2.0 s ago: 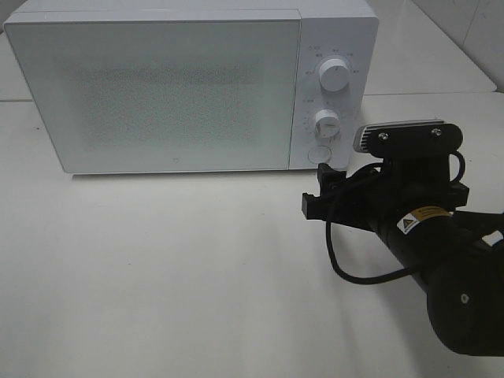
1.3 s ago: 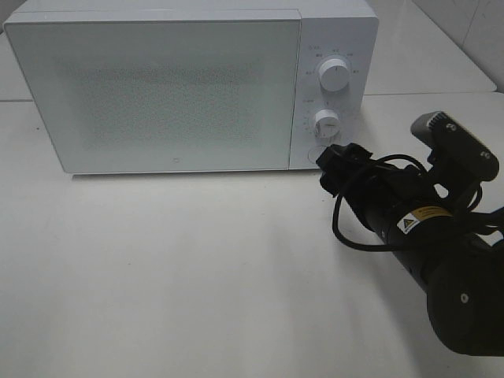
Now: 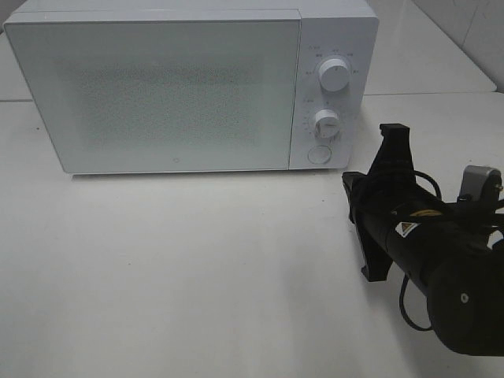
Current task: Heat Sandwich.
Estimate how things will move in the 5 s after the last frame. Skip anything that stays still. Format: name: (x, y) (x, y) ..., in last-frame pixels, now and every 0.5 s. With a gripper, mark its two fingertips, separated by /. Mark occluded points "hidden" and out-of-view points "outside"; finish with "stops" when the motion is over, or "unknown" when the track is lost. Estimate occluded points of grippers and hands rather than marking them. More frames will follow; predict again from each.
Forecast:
white microwave door: (161, 96) (161, 96) (161, 96) (161, 96) (161, 96) (161, 96) (156, 117) (113, 157) (83, 175) (74, 180) (74, 180)
black robot gripper: (348, 176)/(350, 186) (337, 183)/(339, 192) (328, 171)/(329, 179) (322, 159)/(323, 167) (319, 152)/(320, 159) (318, 151)/(318, 158) (315, 150)/(316, 157) (315, 150)/(316, 157) (316, 149)/(316, 156) (312, 158)/(314, 165) (306, 174)/(309, 181)

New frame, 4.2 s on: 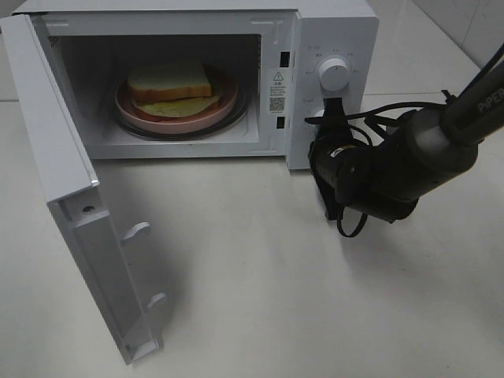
black robot gripper: (316, 148)/(317, 155) (310, 164)/(312, 171) (304, 180)/(307, 187) (290, 214)/(295, 220) (279, 211)/(286, 215) (273, 201)/(291, 213) (290, 164)/(302, 202) (287, 136)/(303, 209) (278, 110)/(295, 198) (255, 83)/(271, 169) (228, 83)/(242, 160)

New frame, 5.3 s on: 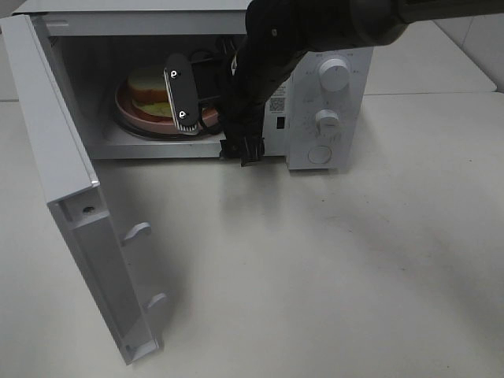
pink plate: (176, 101) (176, 101) (176, 101) (176, 101) (177, 101) (182, 100) (185, 99) (189, 100) (187, 111) (188, 122) (205, 140)
sandwich: (173, 90) (173, 90) (173, 90) (173, 90) (174, 90) (179, 89) (184, 88) (187, 89) (184, 99) (185, 110) (201, 126)
black robot gripper: (211, 83)/(225, 154) (203, 87)/(216, 154) (198, 92)/(211, 156) (198, 103)/(210, 156) (195, 117)/(201, 145) (194, 119)/(198, 137) (194, 119)/(195, 129) (199, 117)/(201, 127) (210, 123)/(214, 133) (219, 135)/(223, 145) (245, 153)/(249, 164)

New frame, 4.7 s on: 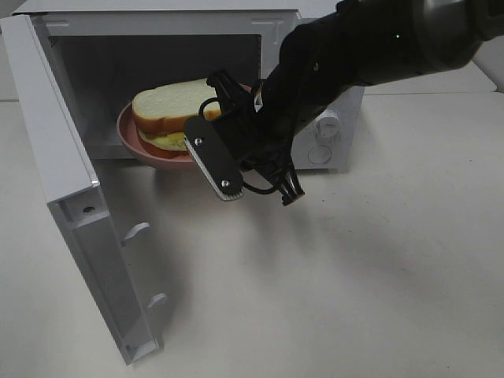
pink plate: (189, 127) (216, 148) (243, 169) (272, 175) (300, 180) (328, 186) (374, 173) (423, 164) (462, 159) (496, 157) (502, 156)
sandwich: (185, 114) (212, 135) (239, 155) (269, 160) (299, 165) (329, 169) (374, 157) (422, 148) (463, 143) (497, 143) (502, 143)
black robot gripper: (223, 140)/(227, 150) (259, 161)/(263, 172) (295, 183)/(300, 195) (329, 190)/(334, 202) (362, 197)/(368, 210) (396, 204)/(402, 218) (435, 190)/(440, 204) (472, 183)/(474, 197) (499, 175)/(499, 190) (502, 172)/(502, 187) outside

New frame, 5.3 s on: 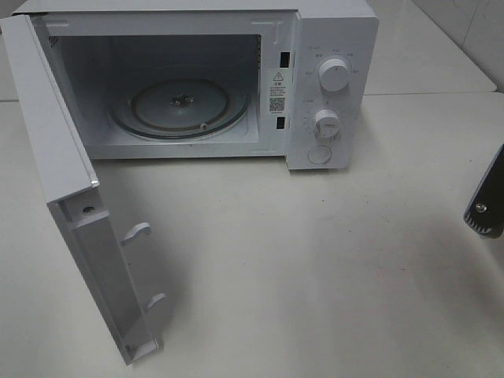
pink plate: hidden hidden hidden hidden hidden hidden (502, 232) (502, 237) (502, 243) (501, 243) (495, 241)
black robot gripper: outside outside outside outside (502, 194)/(502, 206) (502, 208)/(502, 219) (495, 226)/(490, 237) (471, 242)/(464, 253) (458, 252)/(451, 264) (454, 247)/(439, 263) (457, 221)/(417, 254)

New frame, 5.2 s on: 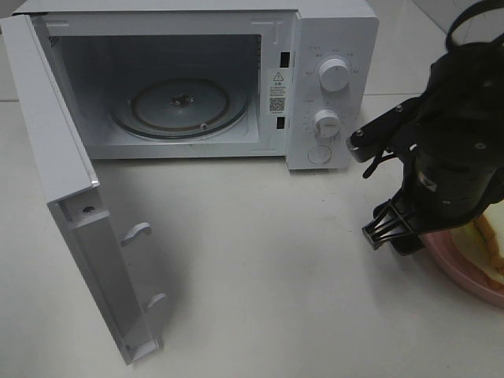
black robot gripper: (461, 207)/(408, 250) (485, 199)/(439, 235) (502, 193)/(463, 223) outside outside outside outside outside outside outside outside

